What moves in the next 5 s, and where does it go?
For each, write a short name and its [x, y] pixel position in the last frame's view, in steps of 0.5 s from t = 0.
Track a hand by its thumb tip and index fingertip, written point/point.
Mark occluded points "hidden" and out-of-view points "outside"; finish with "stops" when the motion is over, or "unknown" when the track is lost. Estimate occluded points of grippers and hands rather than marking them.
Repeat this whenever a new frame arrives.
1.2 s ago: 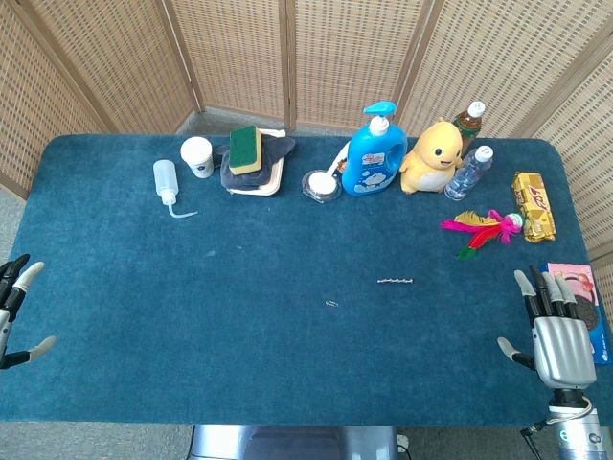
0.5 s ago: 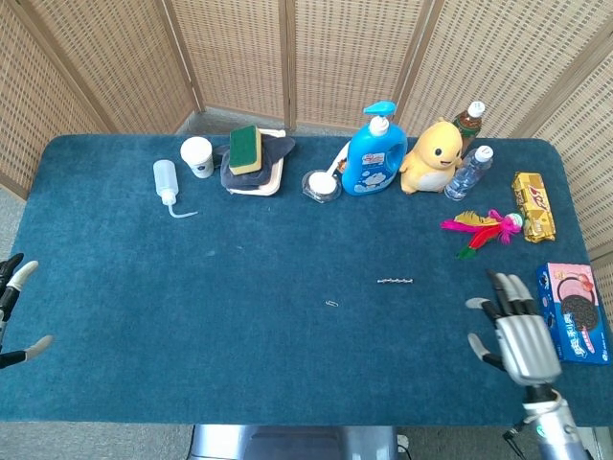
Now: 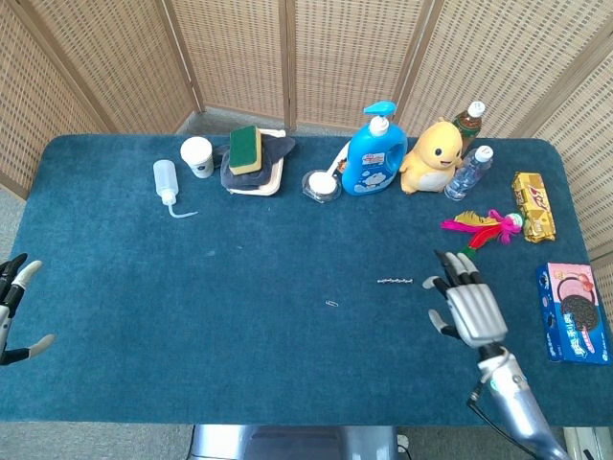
right robot hand: [431, 311]/[424, 285] [394, 301]/[386, 275] [380, 290]/[374, 270] [381, 283]/[377, 267] [385, 287]/[380, 267] [386, 293]/[380, 268] [382, 288]/[379, 271] [382, 287]/[380, 274] [383, 286]/[381, 277] stops

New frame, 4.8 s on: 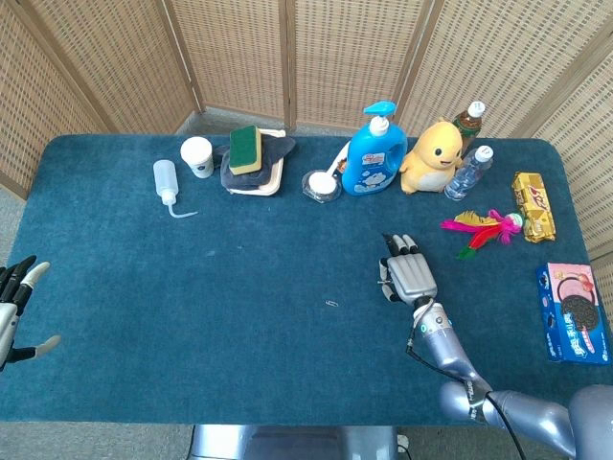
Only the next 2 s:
thin silver metal rod: [395, 282] [395, 282] [382, 287] [360, 296] [346, 300]
right robot hand: [383, 286]/[384, 279] [383, 286]/[384, 279] [370, 289]/[370, 282] [348, 296]/[347, 289] [334, 299]/[333, 292]

